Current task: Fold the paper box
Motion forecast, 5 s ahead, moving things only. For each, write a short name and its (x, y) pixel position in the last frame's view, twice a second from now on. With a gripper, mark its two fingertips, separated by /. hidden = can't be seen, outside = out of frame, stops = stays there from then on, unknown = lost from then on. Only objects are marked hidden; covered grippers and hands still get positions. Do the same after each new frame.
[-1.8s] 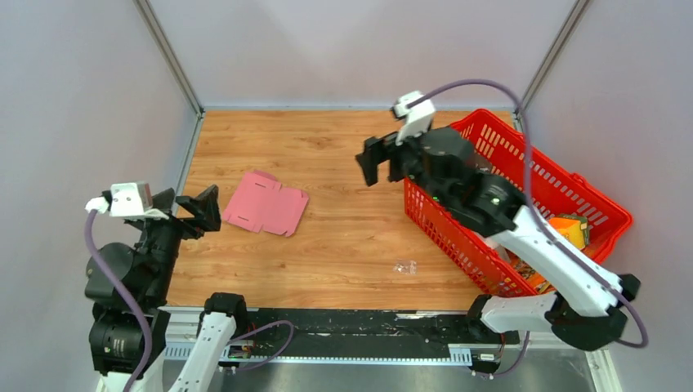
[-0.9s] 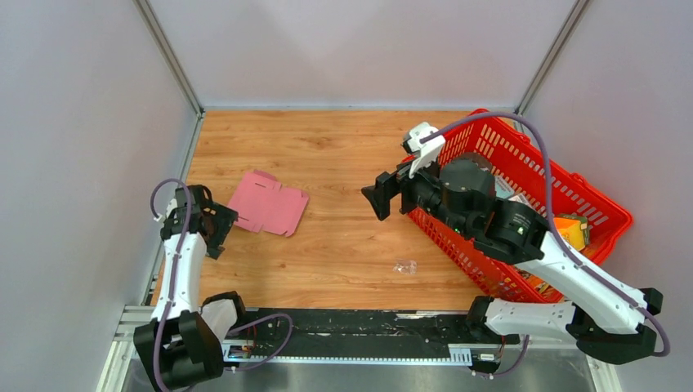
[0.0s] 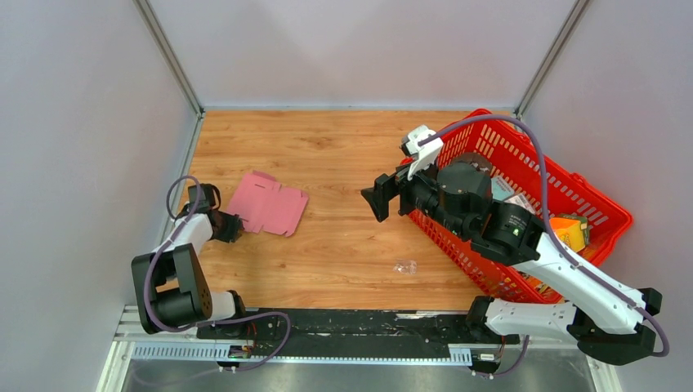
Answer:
pink paper box: (265, 204) (272, 187) (313, 207) (335, 226) (340, 236) (340, 236) (347, 221) (349, 227) stops
robot's left gripper: (239, 233)/(241, 229) (243, 196)/(243, 196) (280, 196)/(280, 196) (297, 212)/(297, 212) (301, 220)/(301, 220) (293, 216)/(299, 222) (302, 185)/(316, 194) (326, 170)/(340, 177) (341, 174)/(348, 178) (333, 171)/(350, 182) (331, 168)/(347, 176)
robot's right gripper: (363, 191)/(396, 169) (351, 185)/(383, 166) (332, 199)/(352, 173) (345, 200)/(353, 170) (337, 208)/(336, 193) (338, 207)/(338, 207) (350, 192)/(350, 192) (351, 195)/(351, 195) stops

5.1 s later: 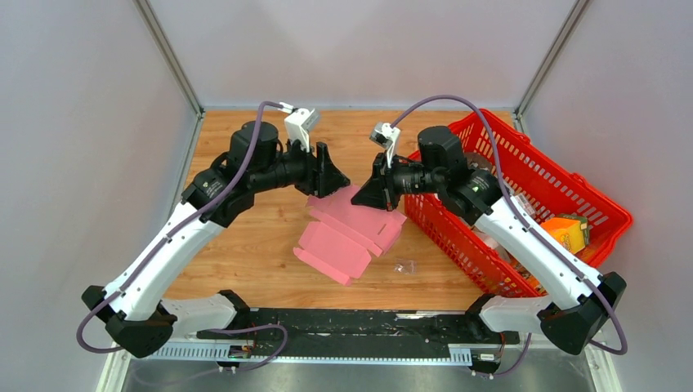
robot's left gripper: (336, 174)/(350, 180) (340, 185)/(352, 192) (334, 188)/(350, 197) (341, 199)/(355, 207) (280, 201)/(287, 202) (304, 205)/(308, 205) (295, 202)/(299, 202) (302, 203)/(305, 203) (309, 206)/(311, 206) (318, 209)/(319, 209) (315, 211)/(318, 213)

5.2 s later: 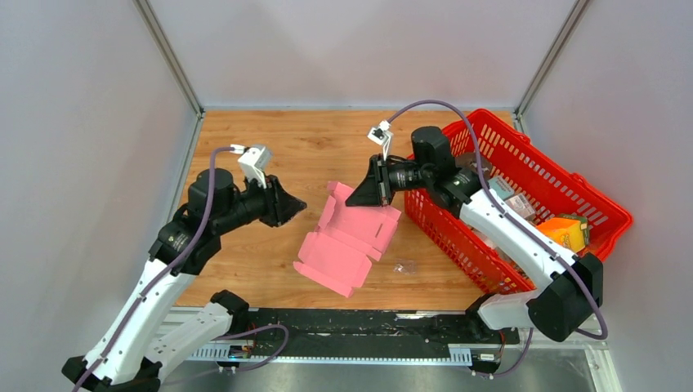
robot's left gripper: (302, 201)/(307, 203) (313, 203)/(327, 213) (316, 196)/(334, 206) (318, 197)/(329, 203) (311, 202)/(316, 205) (317, 208)/(325, 213) (326, 214)/(328, 217) (304, 207)/(318, 215) (289, 188)/(303, 189) (303, 200)/(311, 195) (292, 219)/(306, 221)
robot's right gripper: (346, 201)/(346, 201) (345, 197)/(345, 197) (344, 197)/(344, 197) (343, 196)/(343, 196) (342, 201)/(342, 201) (336, 207)/(336, 207) (335, 209)/(335, 209) (331, 206)/(331, 206) (328, 216)/(328, 216) stops

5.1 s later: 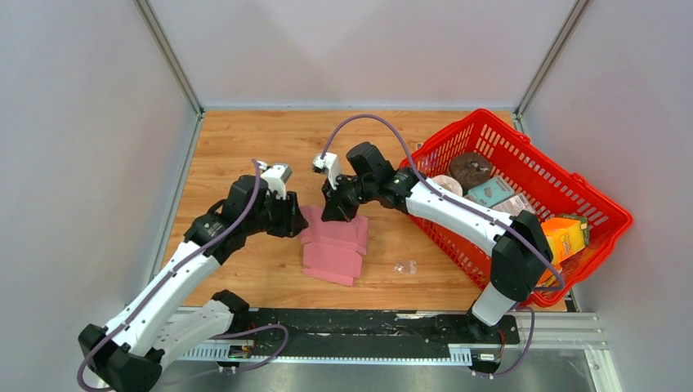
pink paper box: (334, 244) (331, 230) (326, 225) (321, 217) (317, 213) (316, 213) (316, 214) (317, 218) (318, 219) (319, 214) (321, 212)
robot's left gripper: (297, 221)/(307, 223) (296, 212)/(296, 212) (293, 206)/(293, 206) (284, 202)/(284, 202) (281, 204)/(281, 204) (280, 203)/(280, 203) (280, 204)/(280, 204) (284, 209)/(284, 209) (269, 222)/(280, 220) (273, 223)/(288, 220) (271, 220)/(285, 217)
robot's right gripper: (322, 218)/(322, 218) (319, 215)/(327, 206) (329, 166)/(358, 169) (320, 167)/(341, 184) (313, 174)/(324, 194) (310, 176)/(315, 187) (310, 179)/(311, 182) (312, 182)/(312, 182) stops

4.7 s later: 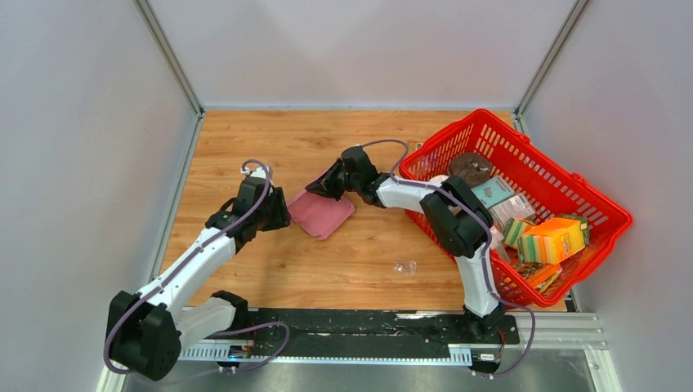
robot's left gripper: (277, 219)/(289, 216) (263, 215)/(276, 212) (275, 205)/(283, 204) (291, 203)/(291, 203) (293, 206)/(293, 206) (295, 205)/(296, 205) (272, 222)/(285, 220) (295, 216)/(303, 215) (296, 210)/(305, 210) (300, 215)/(307, 216) (299, 208)/(307, 208)

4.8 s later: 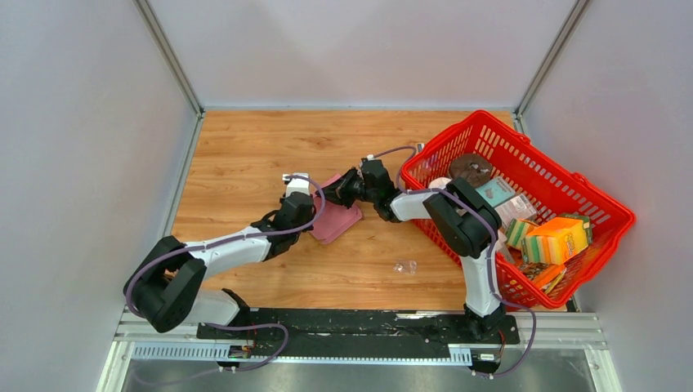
pink paper box: (334, 212) (334, 213) (334, 214) (326, 221) (317, 225) (313, 225) (311, 227) (309, 228) stops
robot's left gripper: (299, 212)/(307, 213) (300, 207)/(305, 207) (299, 200)/(299, 200) (296, 207)/(296, 207) (289, 211)/(289, 211) (289, 204)/(289, 204) (287, 205)/(287, 205) stops
robot's right gripper: (317, 192)/(317, 192) (318, 192)/(318, 192) (320, 190)/(320, 190) (326, 196)/(338, 208) (333, 206)/(356, 206) (344, 198)/(362, 191) (341, 182)/(345, 180) (336, 200)/(336, 200) (330, 202)/(331, 202) (329, 203)/(341, 192) (337, 204)/(343, 194)

